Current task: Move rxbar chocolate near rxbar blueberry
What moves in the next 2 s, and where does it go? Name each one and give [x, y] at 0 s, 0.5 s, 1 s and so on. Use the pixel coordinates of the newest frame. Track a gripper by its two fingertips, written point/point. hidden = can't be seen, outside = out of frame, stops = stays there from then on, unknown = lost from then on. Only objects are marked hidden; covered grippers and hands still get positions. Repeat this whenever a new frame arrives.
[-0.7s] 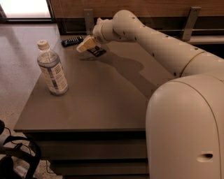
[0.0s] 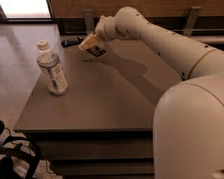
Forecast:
robot gripper: [82, 50]/[79, 47] [89, 44]/[86, 41] [99, 37]/[96, 34] [110, 29]/[107, 26] [120, 23]/[117, 19]

